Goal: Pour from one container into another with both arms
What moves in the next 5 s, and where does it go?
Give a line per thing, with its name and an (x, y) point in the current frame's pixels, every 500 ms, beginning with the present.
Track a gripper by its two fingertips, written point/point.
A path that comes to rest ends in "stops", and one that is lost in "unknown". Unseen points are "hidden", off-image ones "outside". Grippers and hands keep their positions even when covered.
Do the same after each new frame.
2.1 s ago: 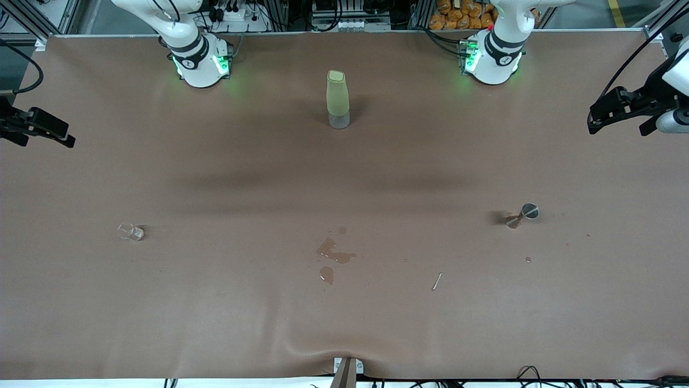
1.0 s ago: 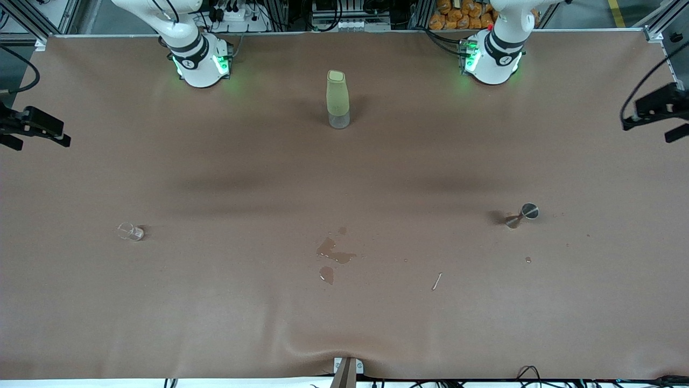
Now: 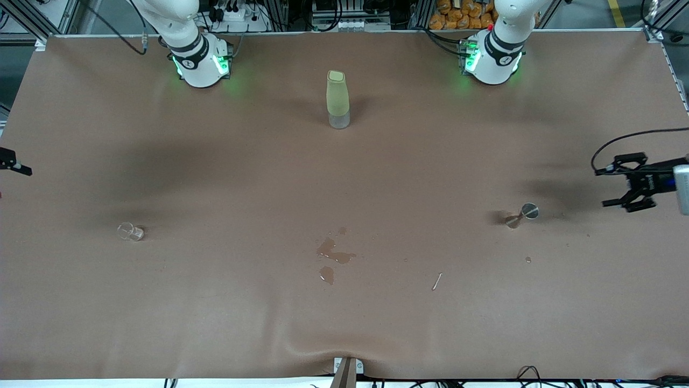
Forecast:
small clear glass beaker: (131, 232) (131, 232) (131, 232) (131, 232) (131, 232) (131, 232) (131, 232) (131, 232) (136, 234) (158, 243) (180, 253)
robot's left gripper: (596, 176)/(603, 204) (572, 191)/(578, 221) (554, 201)/(563, 229) (541, 204)/(549, 228) (529, 208)/(537, 230) (518, 210)/(525, 230) (515, 213)/(520, 231) (513, 213)/(517, 229) (512, 218)/(514, 224) (520, 219)/(522, 226) (528, 213)/(528, 221)
robot's right gripper: (1, 194)/(30, 173) (30, 210)/(50, 184) (56, 225)/(72, 197) (86, 235)/(99, 208) (108, 242)/(123, 216) (119, 245)/(135, 221) (119, 252)/(137, 227) (129, 254)/(146, 229) (143, 247)/(149, 238) (149, 250)/(151, 246) (184, 261)/(185, 258)

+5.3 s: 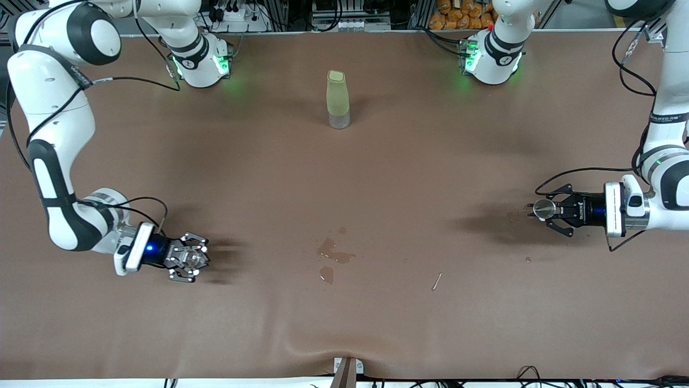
small clear glass beaker: (195, 259) (227, 260) (258, 257) (289, 241) (311, 224) (334, 211) (339, 205) (334, 213) (327, 223) (321, 232) (319, 234)
steel double-cone jigger: (539, 210) (537, 207) (533, 207) (504, 216) (432, 235) (396, 253) (368, 261) (347, 259) (332, 255) stops
robot's left gripper: (529, 207)/(529, 215) (526, 205)/(526, 213) (524, 203)/(524, 210) (496, 213)/(495, 220) (423, 234)/(424, 242) (387, 254)/(389, 262) (359, 262)/(361, 270) (334, 260)/(337, 268) (325, 256)/(328, 263) (320, 251)/(322, 259) (319, 251)/(322, 259)
robot's right gripper: (212, 267)/(214, 263) (246, 267)/(247, 263) (278, 266)/(280, 262) (315, 246)/(315, 241) (340, 225)/(340, 220) (364, 212)/(364, 207) (369, 205)/(369, 200) (365, 210)/(366, 206) (359, 220)/(360, 217) (353, 229)/(354, 227) (352, 230)/(353, 228)

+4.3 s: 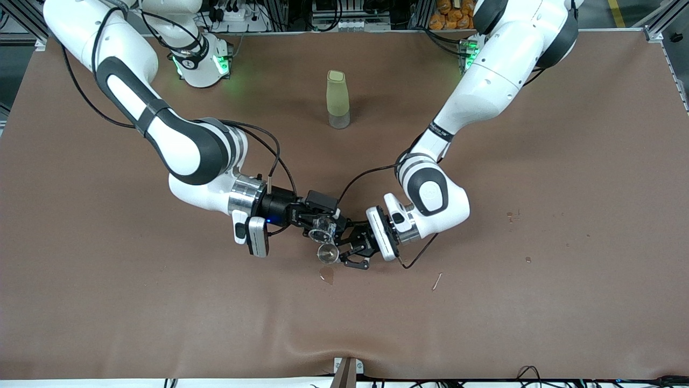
small clear glass beaker: (322, 231) (320, 233) (317, 236) (317, 237) (318, 236) (318, 235) (316, 235) (317, 235) (317, 233) (307, 242) (266, 265)
steel double-cone jigger: (328, 253) (328, 253) (328, 253) (330, 254) (331, 255) (331, 255) (331, 254) (331, 254) (335, 258) (351, 268) (416, 273)
robot's left gripper: (322, 253)/(324, 260) (318, 250)/(321, 258) (322, 254)/(325, 261) (322, 254)/(325, 261) (325, 256)/(328, 263) (325, 256)/(327, 263) (325, 256)/(328, 263) (325, 256)/(327, 263) (329, 259)/(331, 267) (344, 272)/(347, 279) (395, 279)/(398, 287)
robot's right gripper: (354, 228)/(355, 226) (353, 230)/(353, 228) (350, 234)/(350, 232) (349, 235)/(349, 234) (351, 232)/(352, 231) (352, 231)/(353, 230) (348, 231)/(348, 230) (348, 230)/(348, 230) (349, 228)/(349, 229) (337, 240)/(338, 238) (298, 270)/(300, 267)

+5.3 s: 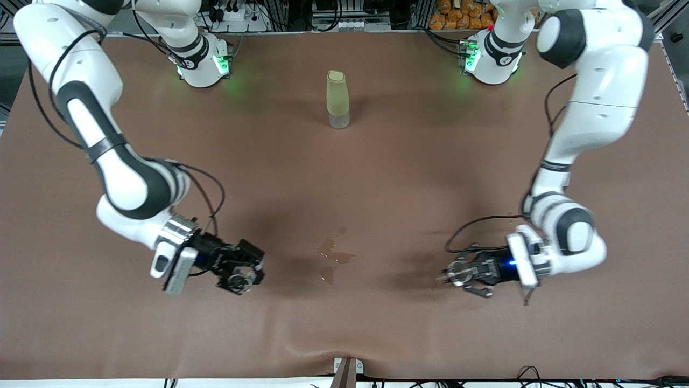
small clear glass beaker: (243, 278) (194, 272) (145, 265) (129, 260) (134, 257) (138, 257) (142, 257) stops
steel double-cone jigger: (452, 275) (481, 254) (511, 232) (525, 222) stops
robot's left gripper: (442, 274)/(444, 282) (506, 248)/(507, 255) (505, 229)/(506, 236) (518, 220)/(519, 226) (521, 211)/(524, 232) (541, 203)/(545, 230) (547, 199)/(550, 227) (582, 196)/(584, 225) (607, 193)/(611, 222) (611, 175)/(639, 198) (599, 164)/(638, 174)
robot's right gripper: (268, 284)/(270, 281) (208, 289)/(210, 285) (144, 279)/(146, 275) (157, 267)/(159, 264) (150, 263)/(152, 260) (156, 264)/(158, 261) (150, 272)/(158, 257) (138, 277)/(152, 249) (119, 278)/(132, 248) (104, 280)/(119, 246) (86, 266)/(103, 228)

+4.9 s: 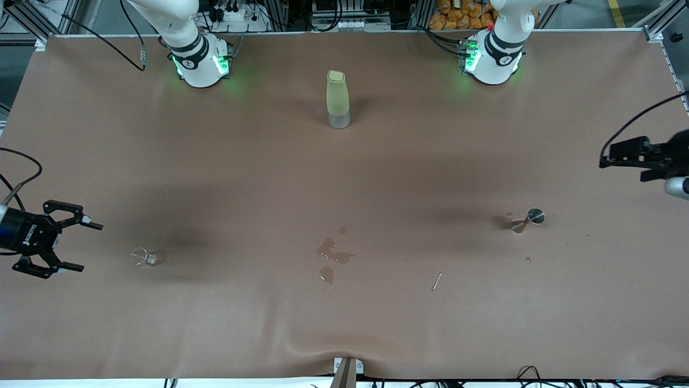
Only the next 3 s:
robot's left gripper: (601, 166)/(640, 177) (598, 154)/(645, 159) (607, 136)/(655, 139) (602, 128)/(648, 125) (589, 125)/(632, 124) stops
robot's right gripper: (85, 267)/(103, 230) (87, 250)/(106, 214) (71, 227)/(96, 192) (46, 191)/(82, 166) (36, 164)/(76, 149) (24, 139)/(68, 135) (24, 132)/(67, 133)

